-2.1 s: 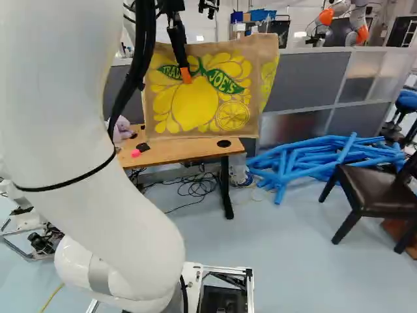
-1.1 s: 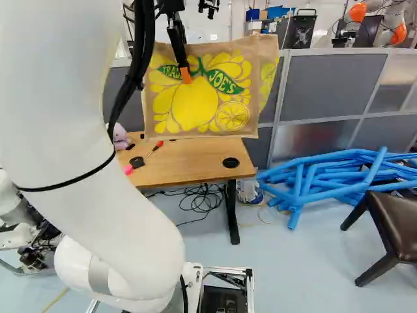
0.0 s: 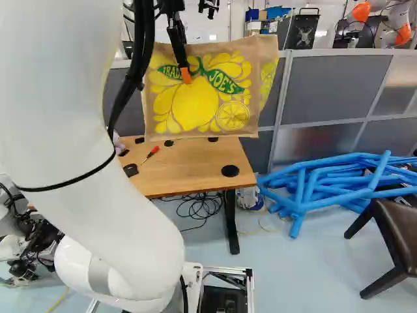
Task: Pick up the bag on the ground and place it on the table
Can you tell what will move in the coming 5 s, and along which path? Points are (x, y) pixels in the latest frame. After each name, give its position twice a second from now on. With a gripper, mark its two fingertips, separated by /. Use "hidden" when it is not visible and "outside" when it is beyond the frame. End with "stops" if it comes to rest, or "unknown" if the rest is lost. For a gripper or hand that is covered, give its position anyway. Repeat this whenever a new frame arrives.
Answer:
burlap tote bag with lemon print: (207, 90) (207, 99) (208, 108) (210, 115) (210, 120) (208, 127) (207, 135) (207, 137) stops
black gripper with orange fingertips: (188, 83)/(189, 80) (190, 92)/(191, 89) (192, 100)/(194, 98) (195, 107)/(196, 104) (196, 113)/(197, 111) (194, 120)/(195, 117) (194, 127)/(194, 124) (194, 130)/(194, 127) (194, 131)/(194, 128) (194, 132)/(194, 130) (192, 132)/(194, 124)

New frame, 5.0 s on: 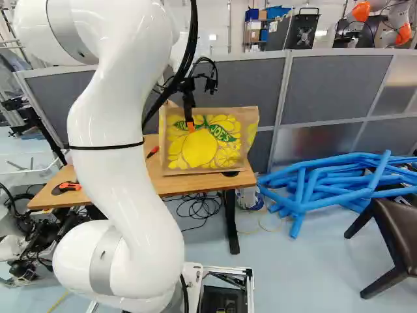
burlap tote bag with lemon print: (207, 140) (207, 140) (207, 140) (207, 140) (207, 140) (207, 140) (207, 140) (207, 140) (208, 137) (209, 134) (211, 129)
black gripper with orange fingertips: (192, 132)/(194, 124) (191, 128)/(195, 115) (189, 121)/(194, 108) (188, 114)/(193, 102) (187, 108)/(191, 95) (185, 103)/(190, 90) stops

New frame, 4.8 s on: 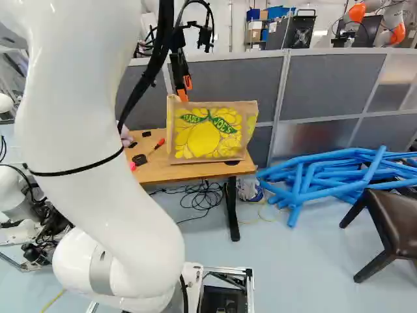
burlap tote bag with lemon print: (210, 131) (212, 127) (214, 123) stops
black gripper with orange fingertips: (185, 102)/(190, 89) (184, 102)/(190, 89) (184, 102)/(190, 89) (184, 102)/(190, 89) (185, 103)/(190, 90) (187, 106)/(190, 93) (191, 112)/(189, 97) (196, 119)/(185, 102) (202, 126)/(181, 111) (206, 133)/(172, 126) (208, 139)/(168, 136)

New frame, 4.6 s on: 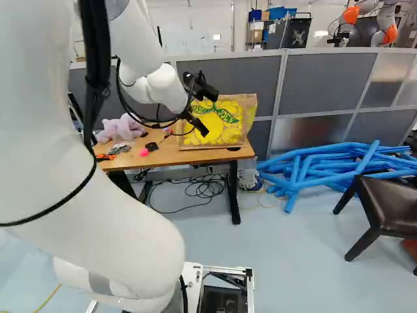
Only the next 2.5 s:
black gripper with orange fingertips: (207, 135)/(169, 130) (208, 140)/(167, 137) (210, 145)/(165, 144) (212, 150)/(162, 151) (211, 153)/(157, 153) (211, 153)/(155, 154)

